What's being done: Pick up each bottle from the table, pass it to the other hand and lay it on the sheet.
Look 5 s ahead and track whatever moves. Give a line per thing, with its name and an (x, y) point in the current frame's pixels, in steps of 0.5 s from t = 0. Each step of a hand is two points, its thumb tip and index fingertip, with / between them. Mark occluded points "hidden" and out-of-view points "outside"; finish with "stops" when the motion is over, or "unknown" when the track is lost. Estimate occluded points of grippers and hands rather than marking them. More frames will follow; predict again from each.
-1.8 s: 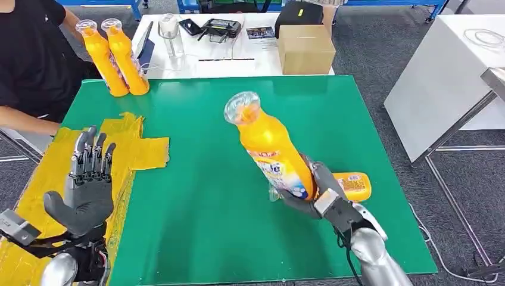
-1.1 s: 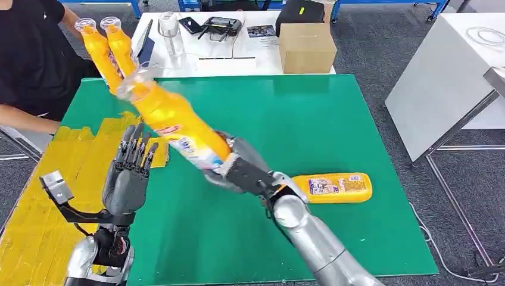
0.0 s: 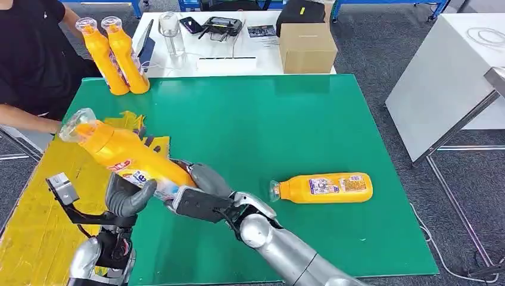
orange juice bottle: (133, 159) (138, 171) (138, 173) (144, 175) (147, 173) (119, 189) (92, 206) (75, 216) (77, 213) (79, 212) (82, 217)
left robot hand: (153, 182)/(137, 131) (151, 181)/(139, 137) (151, 183)/(142, 154) (160, 189)/(146, 158) (162, 190)/(137, 156) (138, 204)/(124, 171) (115, 219)/(111, 187) (101, 228)/(107, 196) (103, 226)/(114, 186) (105, 226)/(116, 183) (121, 219)/(131, 178)
right robot hand: (166, 203)/(169, 159) (170, 216)/(170, 171) (170, 218)/(171, 174) (171, 228)/(170, 165) (192, 186)/(193, 138) (204, 173)/(199, 131) (217, 160)/(205, 123) (223, 154)/(207, 119) (219, 155)/(203, 121) (216, 157)/(199, 123) (213, 160)/(197, 125)

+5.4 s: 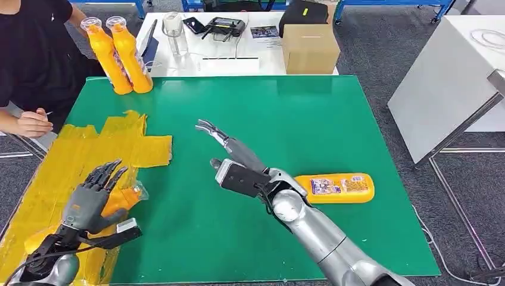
orange juice bottle: (84, 221) (104, 239) (87, 219) (70, 199) (50, 167) (27, 115) (25, 80) (56, 72) (86, 64) (100, 61) (103, 61)
orange juice bottle: (107, 59) (107, 59) (107, 59) (107, 59) (107, 59) (107, 59) (109, 59) (113, 59) (117, 59) (121, 60) (124, 61)
orange juice bottle: (129, 58) (129, 58) (129, 58) (129, 58) (129, 58) (129, 58) (131, 58) (135, 58) (139, 58) (142, 58) (145, 59)
left robot hand: (125, 211)/(127, 168) (129, 198)/(110, 149) (116, 201)/(94, 149) (102, 204)/(79, 149) (98, 204)/(70, 146) (109, 198)/(72, 141) (117, 193)/(76, 137) (122, 188)/(83, 133) (126, 184)/(90, 129) (129, 182)/(94, 127) (130, 181)/(96, 124)
right robot hand: (211, 162)/(195, 126) (211, 170)/(197, 134) (240, 184)/(233, 140) (269, 197)/(269, 146) (298, 205)/(301, 151) (329, 203)/(328, 153) (345, 202)/(343, 157) (337, 200)/(337, 162) (330, 199)/(332, 166) (326, 198)/(330, 170) (325, 198)/(331, 172)
person's hand: (41, 110)/(47, 119) (47, 142)/(47, 154) (42, 156)/(40, 172) (37, 169)/(33, 189) (31, 160)/(31, 182) (20, 118)/(35, 138) (27, 91)/(49, 108) (59, 86)/(77, 100) (91, 81)/(106, 92) outside outside

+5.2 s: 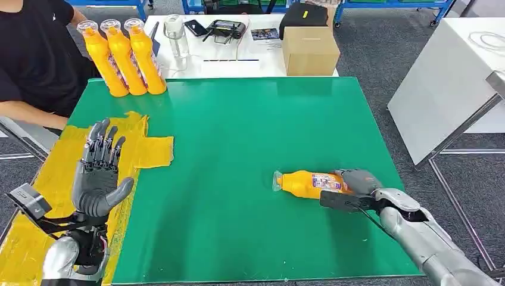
orange juice bottle: (324, 186) (288, 176) (228, 135) (193, 131) (167, 138) (152, 147) (134, 163) (130, 170) (135, 172) (157, 177) (129, 178)
left robot hand: (130, 180)/(97, 123) (128, 181)/(99, 127) (144, 178)/(118, 128) (158, 177)/(132, 131) (171, 178)/(142, 134) (173, 178)/(146, 132) (167, 183)/(150, 132) (164, 190)/(150, 144) (168, 190)/(147, 156) (181, 198)/(148, 160) (130, 204)/(126, 158)
right robot hand: (325, 198)/(331, 173) (299, 198)/(300, 166) (235, 170)/(250, 133) (205, 169)/(219, 129) (185, 176)/(194, 135) (174, 187)/(182, 143) (160, 203)/(167, 158) (155, 208)/(160, 162) (158, 209)/(159, 159) (174, 212)/(171, 154) (246, 163)/(241, 119)

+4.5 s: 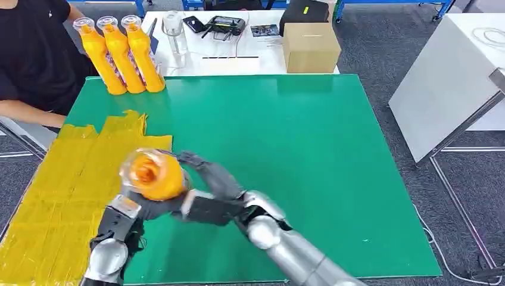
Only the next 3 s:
orange juice bottle: (157, 177) (129, 178) (101, 209) (103, 211) (110, 204) (123, 185) (136, 166)
left robot hand: (181, 198)/(148, 160) (130, 204)/(126, 158) (110, 224)/(118, 190) (111, 226)/(122, 190) (112, 221)/(117, 182) (115, 206)/(101, 162) (118, 191)/(85, 141)
right robot hand: (174, 212)/(171, 154) (246, 163)/(241, 119) (258, 151)/(245, 112) (256, 149)/(243, 111) (253, 152)/(240, 113) (249, 162)/(237, 120) (244, 171)/(234, 127)

